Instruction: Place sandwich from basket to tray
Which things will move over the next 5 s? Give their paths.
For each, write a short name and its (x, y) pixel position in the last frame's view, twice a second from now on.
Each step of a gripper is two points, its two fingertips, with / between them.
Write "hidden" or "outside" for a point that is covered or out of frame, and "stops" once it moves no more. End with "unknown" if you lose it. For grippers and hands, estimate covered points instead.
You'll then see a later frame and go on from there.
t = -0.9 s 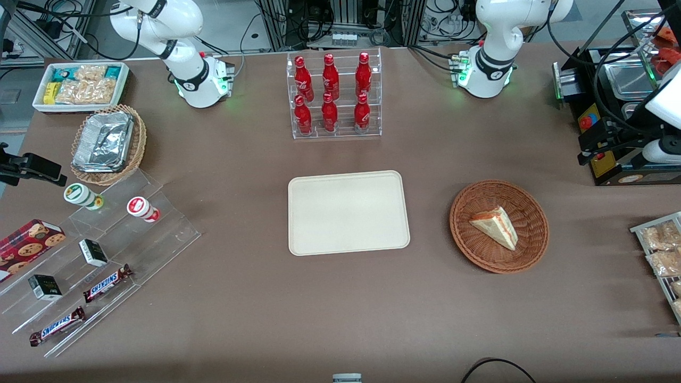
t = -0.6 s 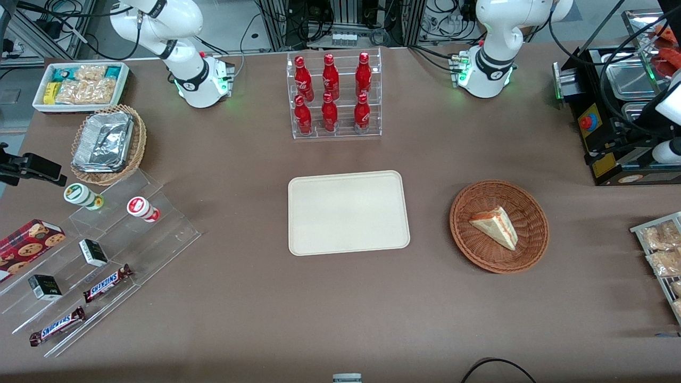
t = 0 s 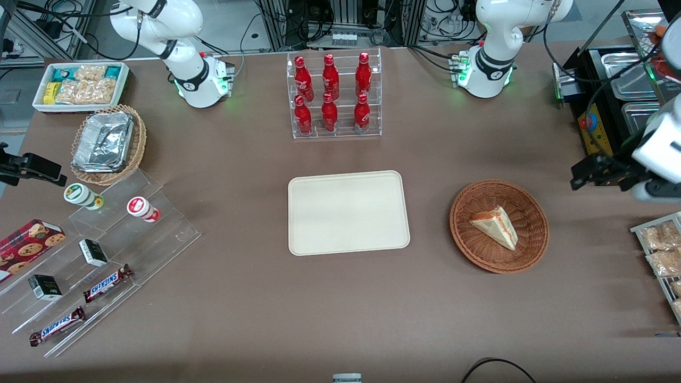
triangular sandwich: (496, 228) (496, 228) (496, 228) (496, 228) (496, 228) (496, 228) (474, 227) (446, 226) (408, 222) (354, 208) (344, 206)
gripper: (574, 186)/(618, 187) (549, 217)/(582, 206) (517, 222)/(540, 204) (504, 221)/(523, 202) (495, 223)/(513, 204) (490, 229)/(506, 210) (490, 228)/(497, 220) (477, 222)/(482, 219) (395, 204)/(401, 203) (348, 192)/(354, 192) (340, 194)/(345, 194)

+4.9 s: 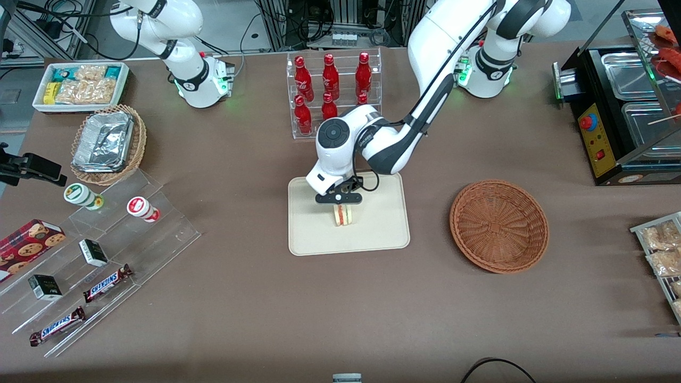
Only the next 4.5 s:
gripper: (339, 193)/(344, 193) (336, 196)/(349, 196) (340, 194)/(371, 191) (413, 189)/(450, 177) (494, 172)/(537, 166) (550, 156)/(595, 159) (591, 155)/(637, 158) (572, 149)/(619, 153) (582, 138)/(629, 141) unknown

